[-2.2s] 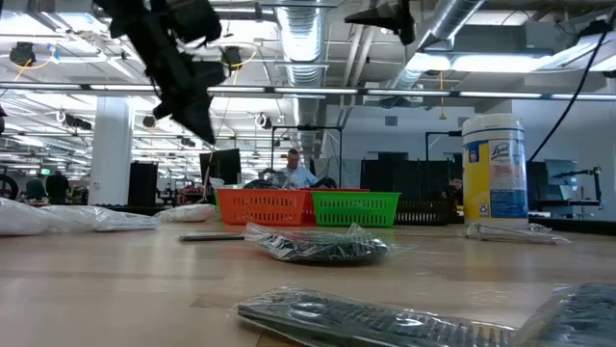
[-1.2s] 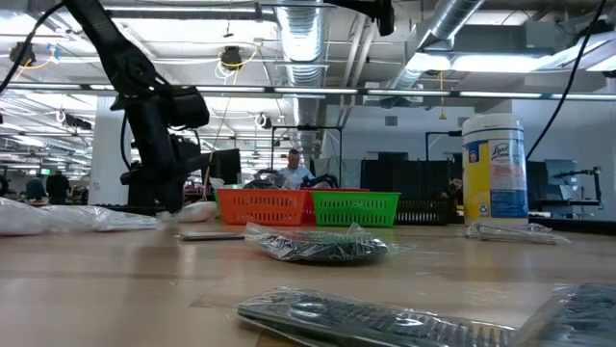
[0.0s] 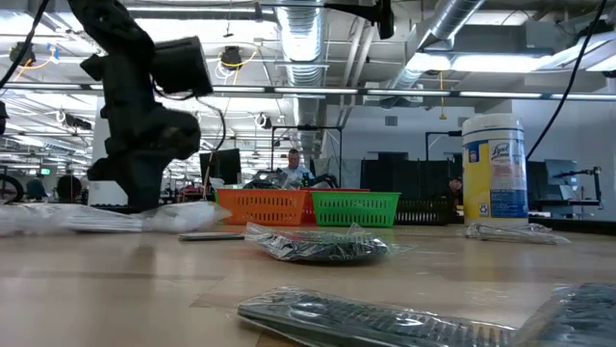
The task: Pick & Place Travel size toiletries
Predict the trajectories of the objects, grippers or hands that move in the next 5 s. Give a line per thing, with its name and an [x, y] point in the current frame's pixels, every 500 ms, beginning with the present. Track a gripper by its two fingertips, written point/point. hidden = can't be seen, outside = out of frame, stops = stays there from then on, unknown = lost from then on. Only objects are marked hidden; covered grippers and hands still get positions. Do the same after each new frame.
white toiletry in clear plastic bag: [185, 218] [187, 219] [187, 219] [187, 219] [187, 219] [186, 219] [190, 208] [210, 155] [230, 101] [247, 53] [258, 22]
robot's left gripper: [151, 218]/[151, 218] [222, 168]/[222, 168] [214, 182]/[221, 173] [184, 209]/[202, 186] [187, 217]/[203, 191] [197, 229]/[211, 200] [193, 223]/[197, 213] [206, 185]/[206, 184] [235, 87]/[235, 86] [242, 69]/[242, 68] [248, 25]/[248, 24]
robot's right gripper: outside/[324, 5] outside/[326, 12] outside/[325, 7] outside/[325, 8] outside/[326, 8] outside/[326, 8] outside/[326, 8] outside/[327, 14] outside/[327, 14] outside outside/[309, 27]

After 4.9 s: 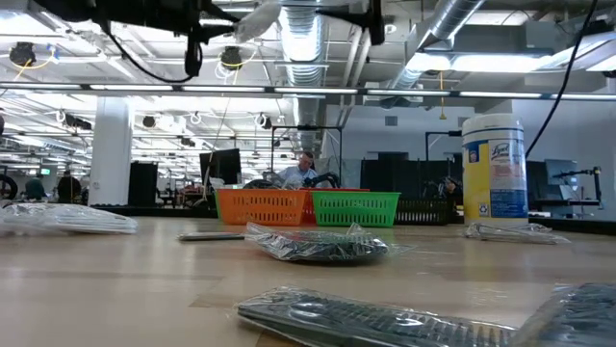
robot's left gripper: [248, 28]/[248, 27] [250, 29]/[250, 29] [250, 29]/[250, 28] [251, 26]/[252, 25] [244, 6]/outside outside [237, 7]/outside outside outside outside outside
robot's right gripper: outside/[315, 13] outside/[289, 37] outside/[269, 33] [263, 13]/[265, 18] outside outside outside outside outside outside outside

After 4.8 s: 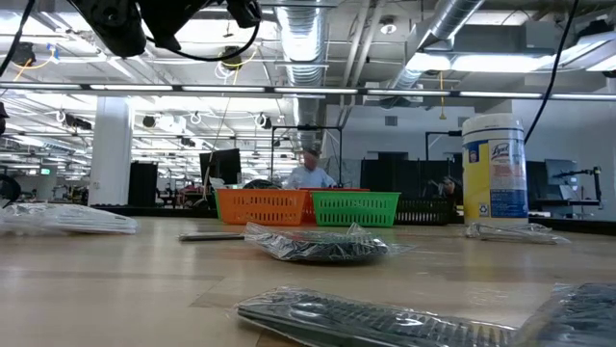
white toiletry in clear plastic bag: hidden hidden hidden hidden hidden [269, 13] [268, 51] [258, 95] [266, 123] [270, 148] [255, 170]
robot's left gripper: outside outside outside outside outside outside [262, 25]/[262, 25] [255, 80]/[255, 80] [257, 112]/[257, 112] [267, 131]/[267, 131] [256, 151]/[256, 151]
robot's right gripper: outside outside outside outside outside outside outside outside outside/[341, 4] outside/[352, 14] outside/[360, 7]

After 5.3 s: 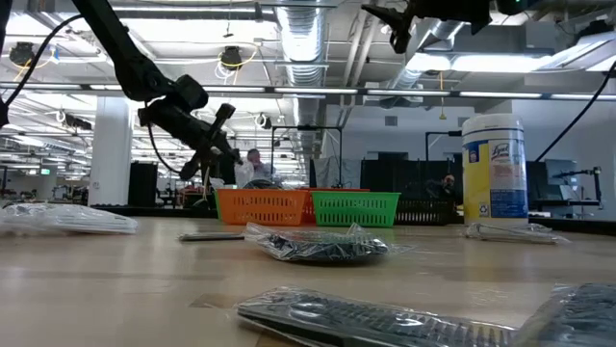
white toiletry in clear plastic bag: [244, 179] [238, 185] [240, 185] [231, 188] [232, 195] hidden hidden hidden hidden hidden hidden
robot's left gripper: [243, 164]/[243, 164] [234, 175]/[234, 175] [237, 169]/[237, 169] [226, 179]/[226, 179] [219, 182]/[228, 175] [225, 133]/[230, 127] [239, 99]/[242, 92] [253, 75]/[256, 68] [262, 44]/[264, 35] [251, 27]/[254, 15] [217, 107]/[221, 95]
robot's right gripper: outside/[361, 7] outside/[361, 7] outside/[360, 7] outside/[360, 7] outside/[360, 8] outside/[360, 10] outside outside outside outside outside

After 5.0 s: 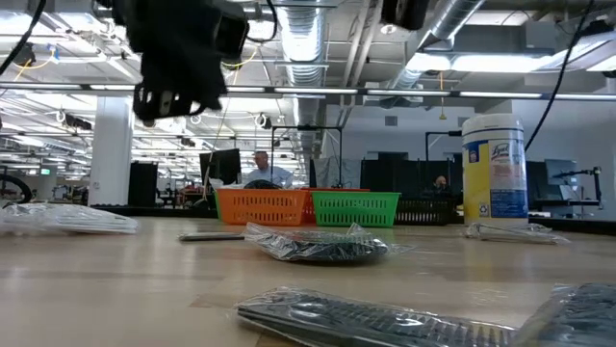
black comb in plastic sleeve: [236, 236] [236, 236] [236, 236] [239, 236] [257, 234] [264, 233] stops
robot's left gripper: [217, 107]/[221, 95] [180, 188]/[180, 187] [139, 246]/[139, 246] [179, 238]/[179, 238] [209, 232]/[209, 232] [234, 180]/[234, 180] [242, 153]/[242, 153] stops
robot's right gripper: outside [327, 24]/[328, 48] [317, 52]/[317, 53] [316, 55]/[316, 55] [316, 55]/[316, 55] [324, 114]/[324, 114] [323, 186]/[323, 186] [315, 220]/[315, 220] [315, 222]/[315, 222] [328, 231]/[328, 231] [334, 259]/[334, 259]

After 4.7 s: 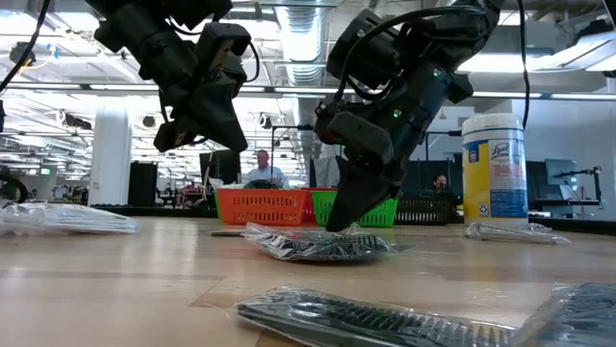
black comb in plastic sleeve: [266, 233] [263, 232] [260, 231] [257, 229] [253, 228] [250, 227] [240, 225] [235, 197] [258, 107] [262, 61] [262, 34]
robot's left gripper: [244, 151]/[244, 151] [238, 167]/[243, 161] [225, 217]/[250, 191] [230, 234]/[251, 203] [227, 230]/[241, 203] [231, 242]/[242, 222] [231, 237]/[232, 236] [229, 207]/[229, 206] [259, 105]/[259, 105] [266, 47]/[266, 47] [260, 20]/[260, 19]
robot's right gripper: [331, 233]/[331, 233] [331, 261]/[331, 261] [331, 261]/[331, 261] [331, 261]/[331, 261] [330, 260]/[330, 260] [330, 260]/[330, 260] [312, 242]/[312, 242] [316, 71]/[320, 96] [320, 13]/[326, 58] outside/[307, 25] outside/[303, 17]

